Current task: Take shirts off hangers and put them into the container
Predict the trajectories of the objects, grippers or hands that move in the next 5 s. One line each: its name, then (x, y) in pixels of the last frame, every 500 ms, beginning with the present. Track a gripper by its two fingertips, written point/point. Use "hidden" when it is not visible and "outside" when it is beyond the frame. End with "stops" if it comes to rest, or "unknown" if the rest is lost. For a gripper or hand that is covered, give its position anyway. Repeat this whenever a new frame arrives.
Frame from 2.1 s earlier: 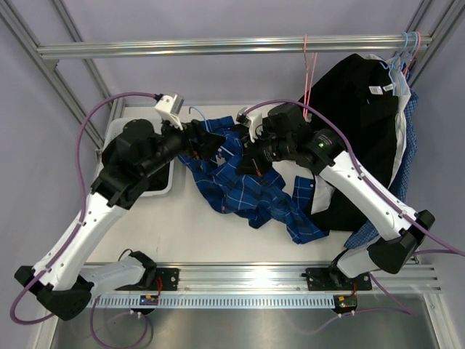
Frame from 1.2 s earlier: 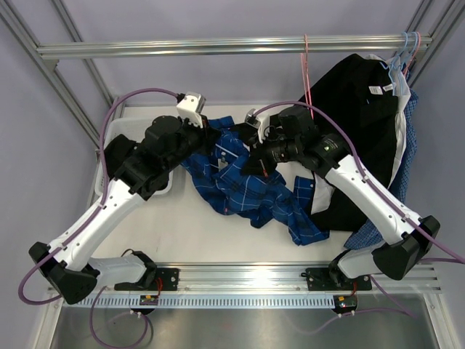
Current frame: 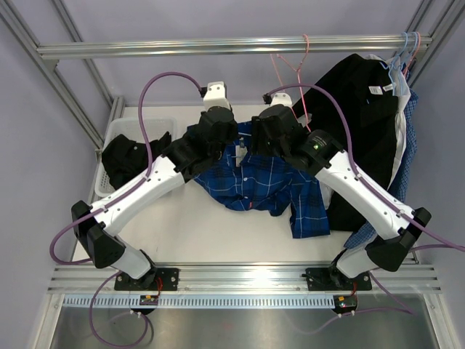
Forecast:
blue plaid shirt: (260, 174) (258, 174) (258, 174) (258, 174) (258, 175) (257, 177) (255, 181) (247, 184) stops
light blue wire hanger: (240, 144) (234, 144) (234, 144) (234, 144) (234, 146) (234, 151) (241, 154) (264, 143) (272, 138) (223, 142) (234, 153)
left gripper: (231, 140)/(228, 143) (226, 141)/(223, 144) (228, 141)/(225, 144) (227, 141)/(224, 144) (220, 142)/(217, 145) (214, 144)/(211, 148) (213, 142)/(211, 146) (238, 121)/(236, 124) (251, 110)/(249, 112) (210, 124)/(208, 127) (226, 130)/(223, 133)
right gripper: (255, 119)/(254, 153) (262, 131)/(264, 158) (249, 132)/(248, 159) (254, 151)/(256, 156) (272, 152)/(274, 157) (290, 153)/(292, 158) (298, 163)/(301, 167) (307, 147)/(305, 174) (320, 144)/(315, 173) (318, 134)/(315, 170) (294, 131)/(287, 161)

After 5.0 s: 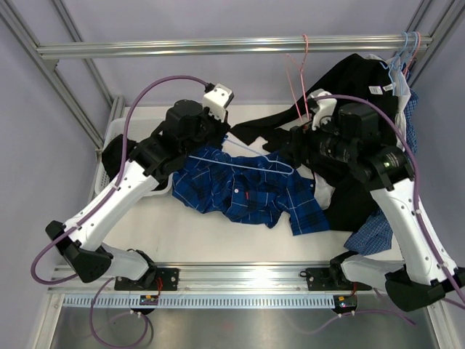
blue plaid shirt: (243, 185) (243, 185) (243, 185) (243, 185) (243, 185) (243, 185) (243, 185) (238, 172) (231, 155) (214, 146) (177, 152)
light blue wire hanger: (235, 154) (239, 156) (243, 155) (261, 135) (289, 102) (294, 94) (293, 97) (293, 98) (293, 98) (292, 98) (288, 98)
left gripper: (227, 130)/(225, 134) (232, 129)/(229, 133) (231, 119)/(229, 142) (221, 126)/(220, 160) (206, 149)/(207, 179) (209, 159)/(207, 190) (231, 165)/(226, 195) (220, 154)/(215, 177) (199, 138)/(196, 152) (174, 138)/(171, 145) (143, 167)/(138, 173)
right gripper: (292, 131)/(285, 160) (267, 149)/(268, 160) (261, 157)/(264, 162) (274, 142)/(277, 146) (292, 114)/(295, 119) (296, 106)/(297, 115) (300, 93)/(293, 124) (303, 100)/(295, 135) (307, 114)/(299, 148) (309, 124)/(302, 157) (309, 124)/(302, 159)

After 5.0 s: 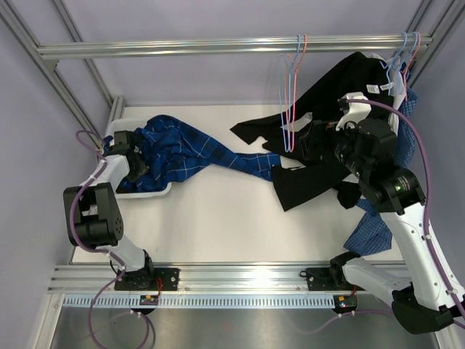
blue plaid shirt: (177, 152) (175, 153) (172, 153) (170, 153) (164, 154) (153, 157) (143, 160) (146, 158) (149, 157) stops
left gripper: (142, 167)/(138, 173) (176, 114)/(181, 143) (226, 122)/(223, 151) (227, 144)/(226, 158) (206, 157)/(203, 161) (173, 156)/(169, 159) (143, 154)/(140, 157) (155, 153)/(151, 157) (166, 153)/(161, 156) (155, 139)/(158, 153) (129, 113)/(147, 145)
right gripper: (309, 124)/(302, 159) (309, 124)/(304, 159) (305, 129)/(298, 162) (299, 139)/(290, 168) (299, 139)/(290, 170) (299, 139)/(290, 168) (299, 138)/(290, 167) (298, 136)/(289, 165) (297, 133)/(289, 162) (305, 139)/(301, 168) (319, 153)/(327, 180)

